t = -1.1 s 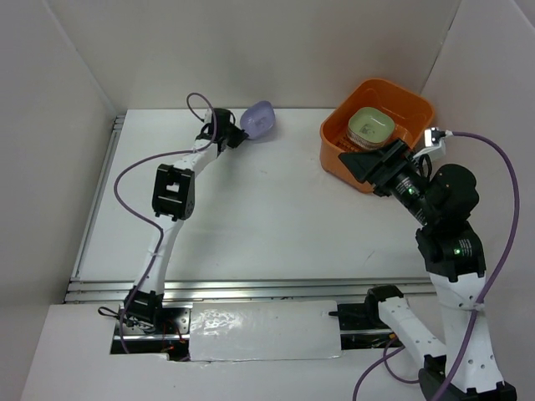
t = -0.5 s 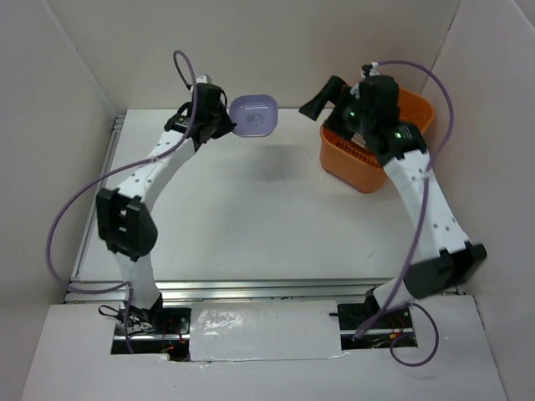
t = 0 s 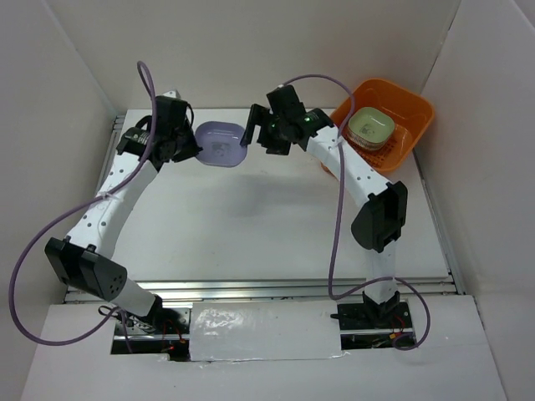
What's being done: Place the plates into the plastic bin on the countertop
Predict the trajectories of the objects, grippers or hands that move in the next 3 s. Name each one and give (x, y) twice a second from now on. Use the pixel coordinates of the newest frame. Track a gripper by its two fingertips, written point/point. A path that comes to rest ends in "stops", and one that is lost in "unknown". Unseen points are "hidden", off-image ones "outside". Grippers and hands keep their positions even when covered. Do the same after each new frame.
purple square plate: (221, 144) (236, 153) (350, 105) (370, 116) (372, 123) stops
robot's left gripper: (196, 150)/(196, 150) (177, 159)/(206, 149) (121, 150)/(150, 131) (147, 182)/(175, 169) (152, 175)/(180, 162) (117, 167)/(149, 150) (84, 221)/(117, 200)
robot's right gripper: (243, 143)/(268, 151) (249, 165)/(249, 165) (367, 113)/(367, 113) (388, 117)/(395, 124) (412, 53)/(433, 76) (412, 149)/(445, 166) (395, 218)/(428, 228)

